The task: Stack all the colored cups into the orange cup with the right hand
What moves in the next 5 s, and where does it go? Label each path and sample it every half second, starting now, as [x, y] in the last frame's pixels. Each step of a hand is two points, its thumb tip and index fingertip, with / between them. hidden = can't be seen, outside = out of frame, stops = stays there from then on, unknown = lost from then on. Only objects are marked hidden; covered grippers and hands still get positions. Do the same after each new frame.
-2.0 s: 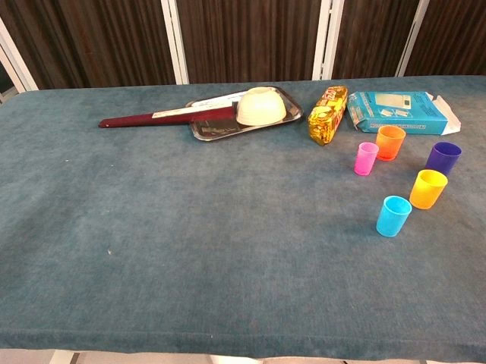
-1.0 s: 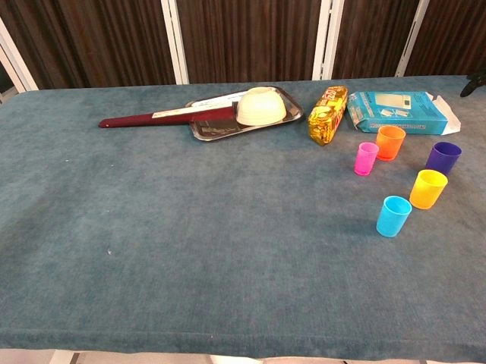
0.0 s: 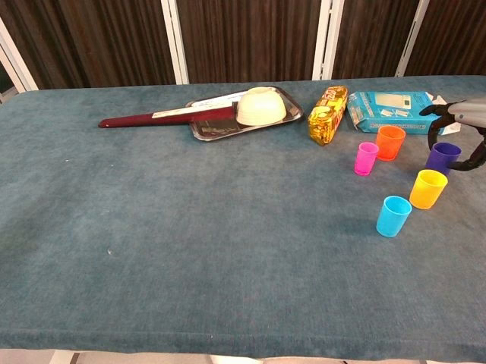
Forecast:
purple cup: [443, 159] [433, 128] [409, 116] [399, 119] [392, 140] stops
yellow cup: [428, 189] [428, 189] [428, 189] [428, 189] [428, 189] [428, 189] [428, 189] [427, 188] [420, 145] [408, 102] [398, 120]
silver and black robot hand: [448, 165]/[431, 149] [440, 133]/[425, 115] [414, 121]/[402, 102] [405, 123]/[393, 104] [411, 124]/[384, 81] [462, 175]/[410, 124] [449, 198]/[410, 165] [438, 195]/[414, 175] [428, 152]/[413, 133] [414, 106]/[403, 86] [405, 120]/[392, 102]

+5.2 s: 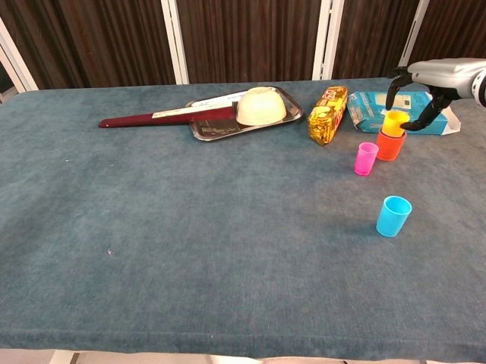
yellow cup: [393, 127] [390, 142] stops
light blue cup: [393, 216] [393, 216] [393, 216] [393, 216] [393, 190] [394, 139] [398, 100] [396, 121] [390, 141] stops
silver and black robot hand: [402, 126]/[388, 108] [415, 154]/[378, 103] [426, 209]/[374, 160] [404, 227]/[370, 201] [396, 202]/[374, 182] [394, 150]/[381, 134] [395, 108]/[388, 95] [396, 122]/[385, 103] [396, 129]/[376, 94] [390, 149]/[364, 116] [382, 163]/[363, 142]

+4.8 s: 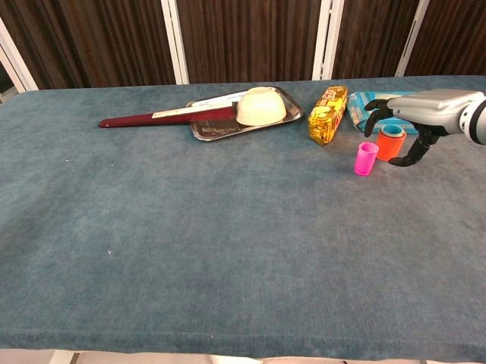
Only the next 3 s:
pink cup: [366, 158] [366, 158] [365, 154] [381, 107] [400, 112] [390, 140] [390, 140]
silver and black robot hand: [390, 161]/[367, 136] [371, 165]/[358, 151] [367, 159]/[358, 146] [381, 111]/[375, 98] [400, 115]/[393, 102] [397, 125]/[382, 104] [450, 127]/[426, 59]

